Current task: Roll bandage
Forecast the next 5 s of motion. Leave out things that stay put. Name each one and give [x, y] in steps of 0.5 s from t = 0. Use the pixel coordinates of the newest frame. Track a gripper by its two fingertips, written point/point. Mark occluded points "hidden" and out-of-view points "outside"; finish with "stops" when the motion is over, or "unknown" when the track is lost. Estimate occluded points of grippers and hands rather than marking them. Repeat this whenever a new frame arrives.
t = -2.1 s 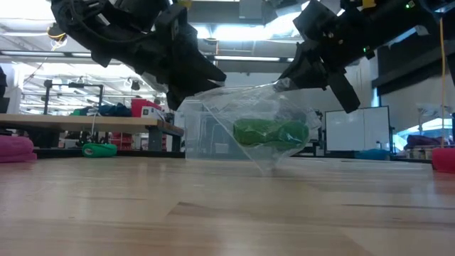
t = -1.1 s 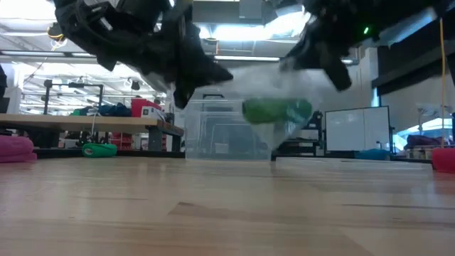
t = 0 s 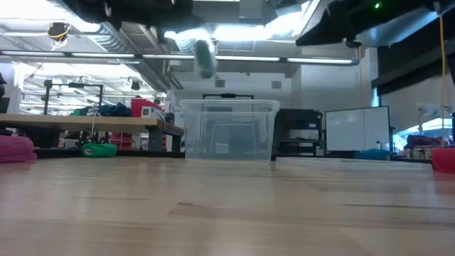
green bandage roll: [205, 58] [216, 80] [227, 102] [210, 118] [201, 129] [201, 136] [202, 143] [203, 143] [204, 143] [204, 143] [196, 143]
clear plastic bag: [200, 48] [213, 71] [225, 94] [208, 111] [196, 123] [197, 126] [200, 129] [202, 130] [203, 130] [202, 130] [195, 132]
robot's left gripper: [207, 21]/[207, 21] [218, 65]/[218, 65] [222, 71]/[222, 71] [212, 82]/[212, 82] [202, 97]/[202, 97] [202, 97]/[203, 97] [199, 99]/[205, 97] [225, 73]/[230, 71] [227, 117]/[231, 118] [209, 114]/[214, 114] [204, 114]/[208, 116]
robot's right gripper: [299, 38]/[304, 38] [299, 52]/[304, 51] [300, 54]/[305, 54] [300, 55]/[305, 55] [301, 60]/[306, 59] [301, 59]/[306, 58] [300, 59]/[305, 58] [300, 58]/[305, 58] [302, 64]/[307, 63] stops

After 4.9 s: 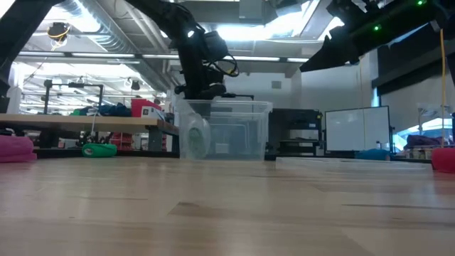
clear lid with black handle: [353, 167] [353, 167] [353, 167] [352, 167] [338, 167] [317, 168] [296, 168] [297, 168] [299, 168] [299, 167] [297, 157]
robot's left gripper: [202, 115]/[206, 116] [214, 108]/[218, 109] [232, 79]/[236, 79] [230, 69]/[232, 68] [210, 91]/[211, 87] [208, 133]/[208, 132] [207, 137]/[209, 137] [210, 155]/[212, 157] [216, 171]/[219, 175] stops
robot's right gripper: [303, 66]/[308, 65] [303, 66]/[308, 65] [315, 86]/[315, 86] [337, 147]/[330, 144] [326, 155]/[315, 156] [251, 157]/[246, 158] [328, 109]/[315, 112] [381, 155]/[363, 144] [372, 169]/[353, 153] [360, 171]/[342, 153] [353, 150]/[335, 135]

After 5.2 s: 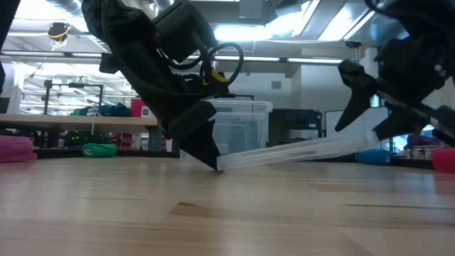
clear lid with black handle: [296, 151] [293, 137] [279, 121] [266, 104] [263, 99] [267, 102] [277, 109] [276, 108] [272, 106] [268, 107] [271, 100]
robot's left gripper: [218, 171]/[221, 175] [218, 172]/[221, 175] [220, 171]/[223, 174] [223, 168]/[227, 170] [239, 157]/[242, 159] [235, 160]/[238, 161] [232, 162]/[234, 165] [233, 135]/[234, 137] [227, 109]/[224, 115] [244, 100]/[239, 110] [258, 94]/[253, 105]
robot's right gripper: [354, 139]/[335, 124] [348, 116]/[329, 103] [328, 68]/[312, 57] [302, 54]/[288, 44] [283, 48]/[273, 39] [281, 57]/[270, 44] [286, 64]/[275, 44] [297, 75]/[282, 57] [296, 74]/[281, 55] stops

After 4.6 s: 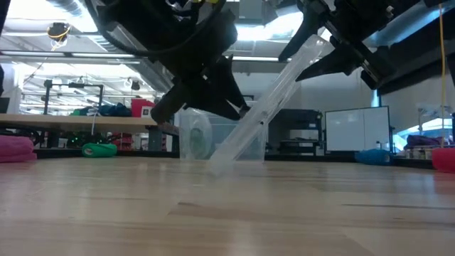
clear lid with black handle: [267, 107] [272, 98] [276, 90] [306, 55] [276, 21] [233, 30] [219, 43] [228, 40] [222, 48] [210, 64] [209, 72]
robot's left gripper: [243, 105]/[238, 115] [261, 95]/[256, 106] [264, 93]/[263, 95] [283, 36]/[283, 38] outside [222, 19]/[222, 18] [207, 29]/[207, 29] [218, 30]/[218, 29] [217, 38]/[217, 38] [204, 53]/[204, 53] [212, 63]/[212, 63]
robot's right gripper: [296, 73]/[281, 55] [295, 71]/[280, 53] [303, 71]/[289, 57] [346, 49]/[333, 46] [352, 14]/[347, 21] [341, 38]/[340, 41] [294, 42]/[298, 47] [259, 41]/[266, 47] [246, 37]/[253, 45] [221, 47]/[229, 55] [238, 57]/[246, 62]

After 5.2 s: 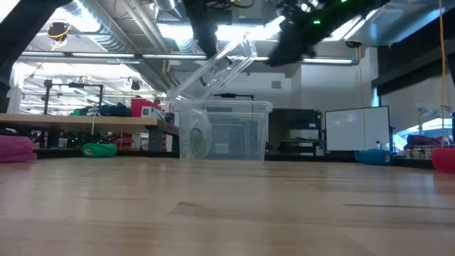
green bandage roll: [196, 143] [195, 143] [191, 143] stops
clear plastic bag: [195, 134] [194, 134] [191, 134] stops
clear plastic bin: [223, 130] [221, 130] [216, 130] stops
clear lid with black handle: [212, 73] [216, 74] [217, 84] [213, 99] [211, 101] [212, 101] stops
robot's left gripper: [215, 62]/[215, 62] [219, 68]/[219, 68] [221, 77]/[221, 77] [223, 91]/[223, 92] [218, 91]/[217, 91] [220, 99]/[220, 99] [222, 100]/[222, 101] [227, 87]/[226, 89] [227, 53]/[227, 50] [208, 49]/[209, 48] [186, 32]/[186, 32]
robot's right gripper: [262, 57]/[269, 60] [293, 99]/[298, 101] [277, 105]/[283, 107] [277, 108]/[283, 110] [277, 108]/[283, 110] [277, 108]/[283, 110] [277, 108]/[283, 110] [277, 108]/[283, 110] [277, 94]/[282, 97] [281, 65]/[285, 72] [301, 45]/[303, 53]

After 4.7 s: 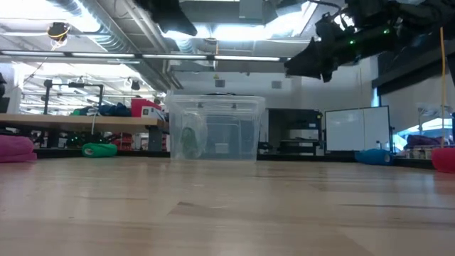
robot's left gripper: [199, 38]/[199, 37] [176, 35]/[176, 34] [153, 47]/[153, 47] [147, 58]/[147, 58] [134, 57]/[134, 57] [127, 62]/[127, 62] [124, 78]/[124, 78] stops
robot's right gripper: [285, 61]/[288, 68] [314, 39]/[314, 44] [342, 47]/[342, 49] [353, 60]/[353, 61] [351, 72]/[351, 74] stops

